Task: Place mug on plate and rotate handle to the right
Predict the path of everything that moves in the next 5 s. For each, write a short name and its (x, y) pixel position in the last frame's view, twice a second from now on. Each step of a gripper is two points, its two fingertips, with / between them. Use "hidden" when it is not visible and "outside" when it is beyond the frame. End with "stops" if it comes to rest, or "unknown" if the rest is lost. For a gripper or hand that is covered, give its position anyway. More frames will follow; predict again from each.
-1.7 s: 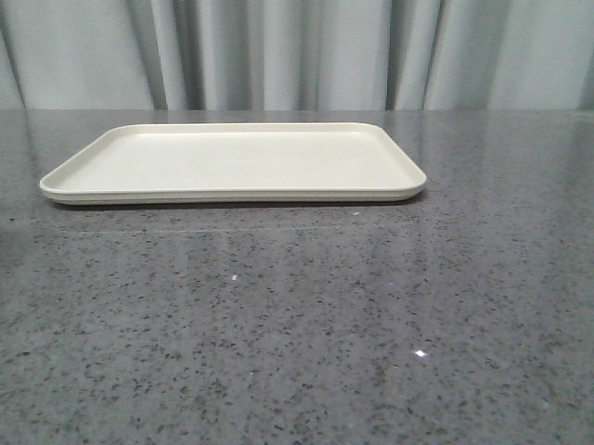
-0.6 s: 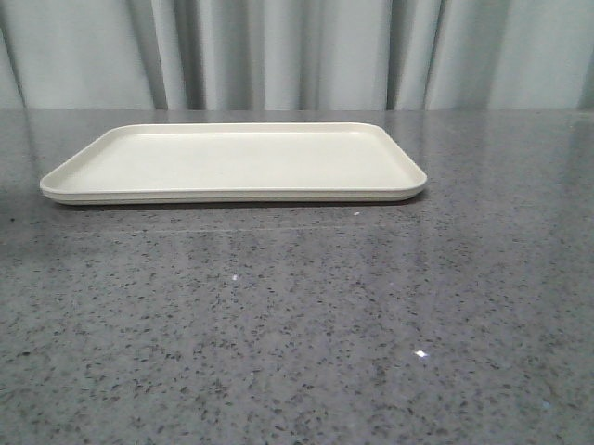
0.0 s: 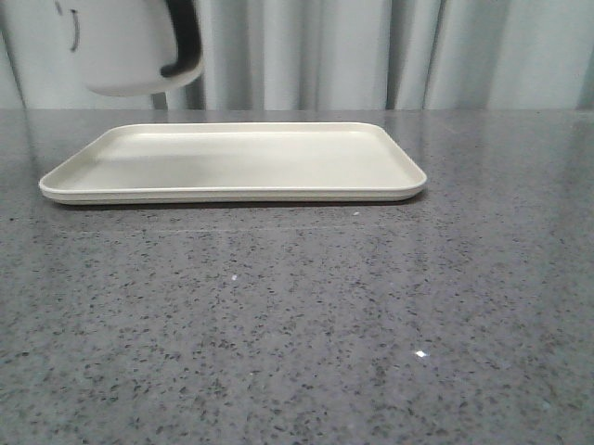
white smiley mug with black handle: (133, 35) (252, 92) (248, 113) (245, 125) stops
left gripper: outside (199, 76)/(209, 72) (196, 95)/(207, 91) (195, 106)/(206, 103) (186, 105)/(217, 102) (173, 105)/(234, 100) outside outside outside outside outside

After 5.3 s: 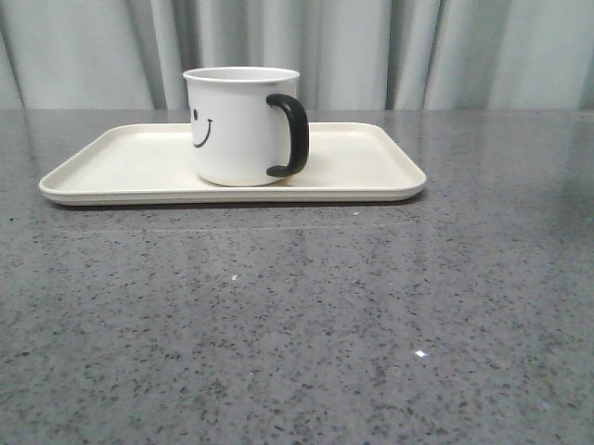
white smiley mug with black handle: (245, 126) (245, 126) (245, 126) (245, 126) (247, 123) (256, 89) (264, 63) (257, 83) (250, 89) (253, 105) (256, 121)
right gripper: outside outside (262, 35)/(323, 40) (259, 94)/(313, 98) (274, 94)/(293, 96) (274, 55)/(285, 55) (267, 25)/(278, 26) (259, 49)/(269, 50) (253, 52)/(263, 52) (253, 69)/(264, 69) (254, 86)/(265, 85)

